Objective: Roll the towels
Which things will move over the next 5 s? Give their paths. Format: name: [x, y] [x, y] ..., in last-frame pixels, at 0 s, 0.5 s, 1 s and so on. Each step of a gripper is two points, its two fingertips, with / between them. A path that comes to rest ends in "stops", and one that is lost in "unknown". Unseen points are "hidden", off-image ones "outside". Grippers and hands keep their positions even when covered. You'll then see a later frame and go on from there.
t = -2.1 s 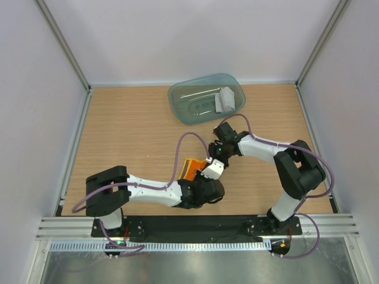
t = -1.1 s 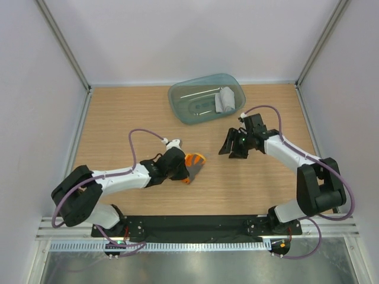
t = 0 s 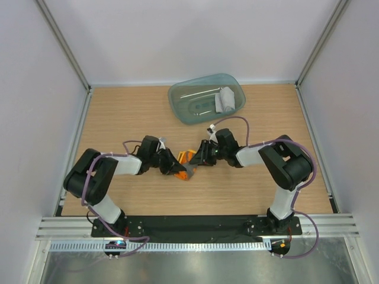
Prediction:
orange and grey towel: [185, 164] [185, 164] [185, 163] [187, 162] [187, 161] [187, 161] [184, 160] [183, 159] stops
robot's left gripper: [185, 171]/[185, 170] [175, 170]/[179, 168] [178, 170]/[185, 172] [186, 172]/[194, 176] [187, 169]/[196, 174] [185, 168]/[193, 171] [179, 166]/[188, 168] [178, 165]/[186, 165] [174, 153]/[183, 154] [174, 152]/[182, 153] [170, 150]/[178, 149]
robot's right gripper: [190, 162]/[194, 164] [188, 160]/[191, 161] [191, 159]/[194, 159] [192, 160]/[195, 160] [192, 160]/[195, 160] [189, 160]/[200, 160] [190, 158]/[202, 161] [187, 159]/[197, 164] [188, 156]/[191, 157] stops

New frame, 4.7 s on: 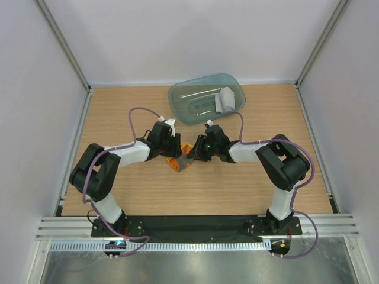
orange and grey towel: [181, 157] [180, 157] [180, 157] [180, 157] [180, 157] [179, 155] [180, 154] [179, 154] [173, 154] [169, 153] [168, 152]
robot's left gripper: [173, 152]/[181, 153] [175, 150]/[183, 149] [178, 152]/[186, 152] [174, 152]/[184, 153] [172, 150]/[183, 153] [174, 150]/[183, 152] [184, 150]/[184, 150] [176, 151]/[182, 151] [164, 150]/[175, 150] [159, 149]/[171, 149] [169, 149]/[169, 149]
robot's right gripper: [188, 156]/[191, 158] [187, 156]/[191, 157] [186, 156]/[190, 157] [186, 156]/[190, 157] [185, 156]/[190, 157] [185, 155]/[190, 156] [187, 149]/[197, 152] [204, 147]/[217, 150] [206, 152]/[219, 155] stops

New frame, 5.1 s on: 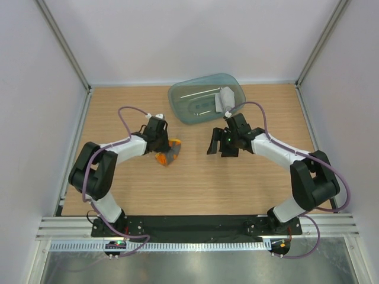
orange and grey towel: [168, 152] [178, 130] [197, 106] [204, 100] [209, 98] [214, 99] stops
robot's left gripper: [169, 149]/[169, 149] [176, 128]/[176, 128] [197, 101]/[197, 101] [201, 89]/[201, 88] [211, 100]/[211, 99] [209, 102]/[213, 94] [200, 104]/[205, 95] [167, 92]/[178, 87] [113, 154]/[126, 149] [108, 155]/[121, 149] [112, 144]/[126, 140]
robot's right gripper: [208, 153]/[222, 155] [222, 139]/[235, 143] [227, 139]/[240, 145] [228, 143]/[241, 149] [230, 147]/[243, 153] [230, 149]/[243, 155] [232, 148]/[247, 153] [231, 139]/[246, 144] [225, 138]/[239, 141] [215, 148]/[232, 148] [215, 149]/[232, 146]

